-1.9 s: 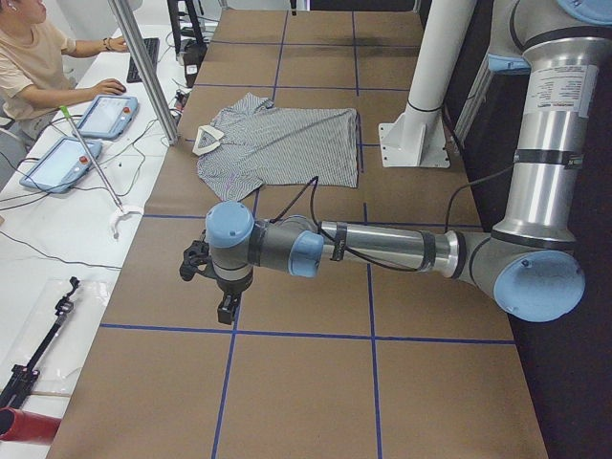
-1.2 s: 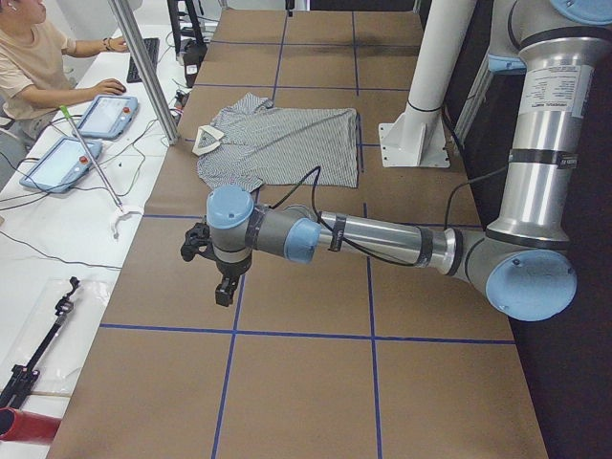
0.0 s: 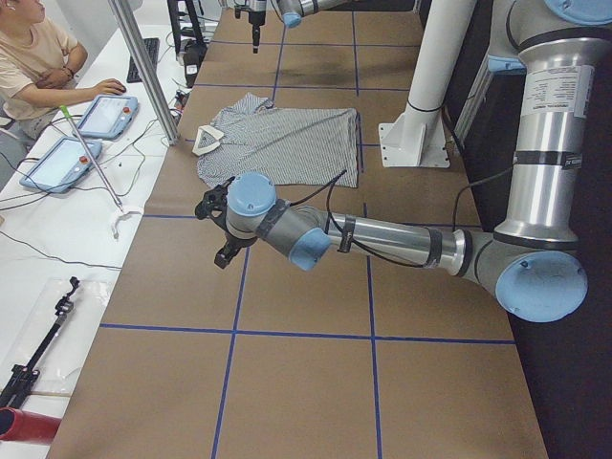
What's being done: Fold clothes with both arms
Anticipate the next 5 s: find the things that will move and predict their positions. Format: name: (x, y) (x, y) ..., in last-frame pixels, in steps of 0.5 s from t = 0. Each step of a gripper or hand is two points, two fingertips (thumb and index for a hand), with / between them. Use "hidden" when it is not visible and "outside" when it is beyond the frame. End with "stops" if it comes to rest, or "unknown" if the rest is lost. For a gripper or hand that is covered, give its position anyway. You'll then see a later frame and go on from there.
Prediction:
robot's left gripper: (226, 261)/(248, 236) (232, 253)/(254, 227) (231, 244)/(252, 219) (228, 239)/(249, 214) (227, 239)/(249, 214) (228, 239)/(249, 214) (228, 239)/(249, 213) (229, 238)/(250, 213) (230, 239)/(251, 213) (227, 241)/(249, 216) (213, 240)/(232, 215)
robot's right gripper: (257, 54)/(256, 47) (247, 74)/(250, 67) (248, 89)/(252, 81) (247, 95)/(250, 88) (249, 96)/(250, 93) (248, 95)/(248, 95) (251, 102)/(251, 102) (246, 116)/(246, 116) (241, 120)/(241, 120) (235, 120)/(241, 114) (235, 112)/(243, 105)

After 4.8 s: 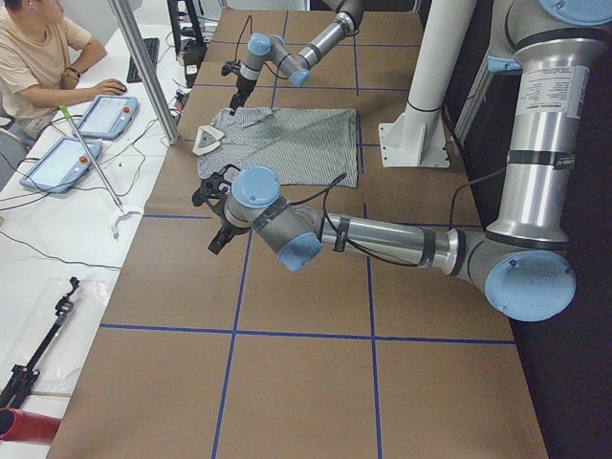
robot's left gripper: (218, 246)/(239, 220) (214, 222)/(227, 197) (233, 200)/(236, 179) (232, 202)/(234, 189) (226, 212)/(228, 200) (226, 212)/(228, 200) (229, 210)/(231, 200) (231, 204)/(232, 201) (233, 177)/(233, 176) (234, 163)/(234, 162) (234, 165)/(234, 164)
robot's right gripper: (232, 116)/(241, 108) (245, 103)/(251, 97) (257, 73)/(261, 70) (257, 67)/(262, 64) stops

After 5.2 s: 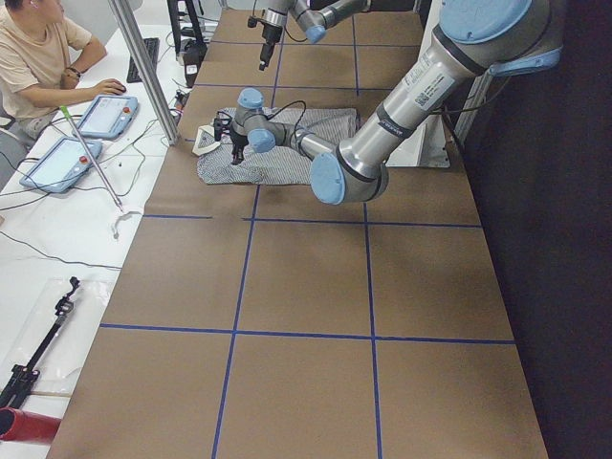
robot's left gripper: (236, 164)/(235, 158) (252, 150)/(253, 133) (276, 145)/(278, 129) (284, 156)/(287, 139) (283, 159)/(287, 143) (285, 159)/(288, 143) (285, 159)/(289, 143) (285, 158)/(288, 142) (287, 156)/(289, 140) (328, 171)/(328, 155) (345, 180)/(343, 166)
robot's right gripper: (262, 71)/(266, 68) (280, 88)/(286, 84) (327, 87)/(336, 84) (344, 96)/(355, 92) (346, 108)/(357, 103) (342, 110)/(353, 105) (346, 112)/(354, 107) (352, 111)/(352, 110) (353, 104)/(353, 104) stops

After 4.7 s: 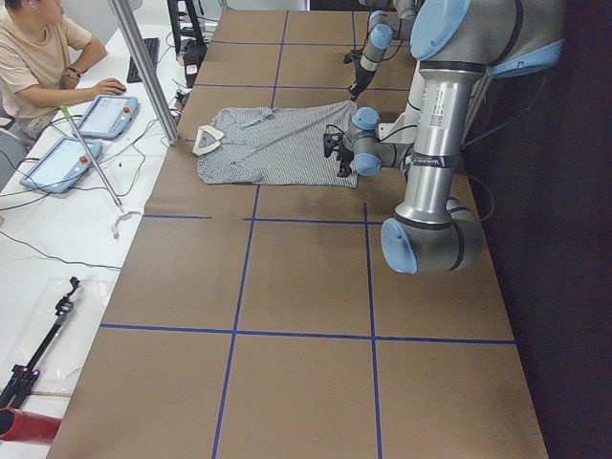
striped polo shirt: (278, 145) (278, 145) (278, 145) (278, 145) (278, 145) (279, 145) (289, 144) (296, 142) (284, 143) (267, 144) (265, 144)
robot's left gripper: (338, 175)/(337, 160) (346, 182)/(344, 168) (348, 185)/(346, 172) (353, 189)/(350, 176) (355, 189)/(352, 179) (354, 182)/(354, 181) (366, 167)/(366, 166) (378, 157)/(377, 157) (336, 149)/(336, 148) (258, 164)/(258, 163) (229, 171)/(229, 171)
robot's right gripper: (353, 101)/(353, 101) (353, 102)/(353, 102) (354, 102)/(354, 102) (354, 102)/(354, 102) (355, 102)/(355, 102) (355, 102)/(355, 102) (361, 100)/(361, 100) (371, 93)/(371, 93) (344, 88)/(344, 88) (300, 94)/(300, 94) (268, 99)/(268, 99)

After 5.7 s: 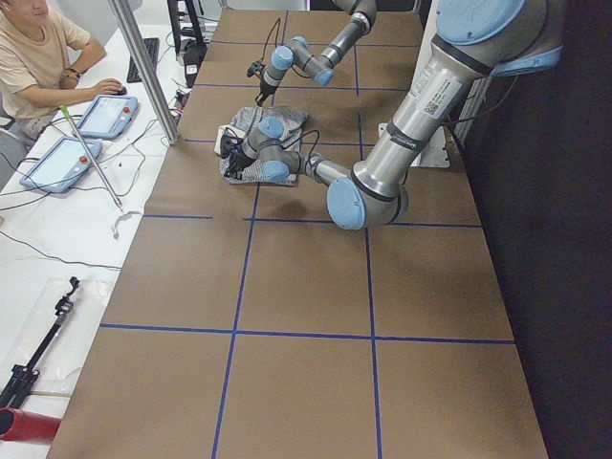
hand on the right: (114, 84)/(123, 87) (114, 84)/(123, 87) (114, 84)/(123, 87) (114, 84)/(123, 87) (114, 84)/(123, 87) (113, 84)/(122, 86) (111, 83)/(120, 85) (71, 43)/(73, 37) (50, 24)/(48, 16) (47, 26)/(46, 18) (46, 28)/(44, 19)
robot's left gripper: (227, 176)/(227, 175) (228, 176)/(228, 175) (229, 169)/(229, 168) (231, 166)/(231, 166) (233, 164)/(233, 164) (234, 168)/(234, 168) (233, 172)/(233, 171) (234, 176)/(234, 175) (234, 176)/(235, 170) (234, 167)/(235, 158) (235, 163)/(236, 154)
robot's right gripper: (260, 106)/(260, 106) (257, 106)/(257, 106) (255, 99)/(255, 99) (251, 92)/(251, 92) (255, 89)/(255, 89) (254, 94)/(254, 94) (249, 100)/(249, 100) (247, 104)/(248, 104) (245, 107)/(247, 104) (240, 103)/(248, 96) (264, 97)/(273, 93)

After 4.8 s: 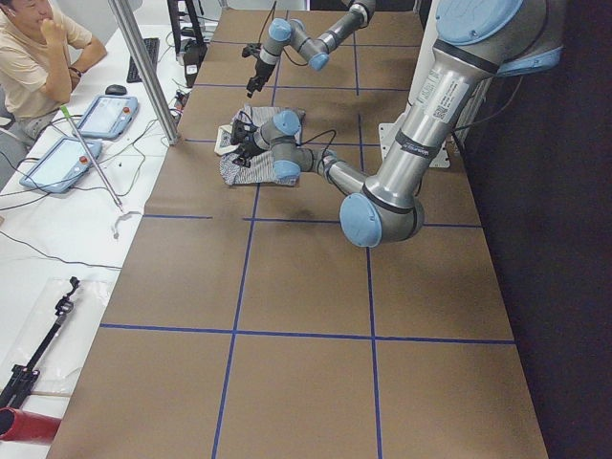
striped polo shirt: (261, 144) (261, 144) (261, 144) (261, 144) (262, 144) (263, 144) (274, 141) (299, 135) (316, 132) (323, 131) (329, 130)
hand on the right: (46, 28)/(44, 19) (46, 28)/(44, 19) (46, 28)/(44, 19) (46, 29)/(44, 20) (46, 29)/(44, 20) (46, 29)/(44, 20) (44, 30)/(39, 21) (39, 34)/(28, 24) (36, 36)/(22, 25) outside outside
robot's left gripper: (235, 163)/(236, 154) (235, 164)/(236, 154) (235, 166)/(236, 155) (235, 165)/(236, 154) (236, 164)/(237, 154) (236, 164)/(237, 153) (236, 161)/(237, 151) (243, 149)/(245, 139) (264, 144)/(265, 134) (284, 154)/(284, 143) (299, 158)/(296, 146)
robot's right gripper: (251, 98)/(259, 92) (280, 103)/(290, 100) (291, 110)/(300, 106) (296, 113)/(303, 110) (300, 114)/(304, 112) (303, 113)/(304, 112) (315, 106)/(315, 106) (346, 99)/(346, 99) (384, 98)/(384, 98) (384, 95)/(387, 92) (353, 77)/(359, 70)

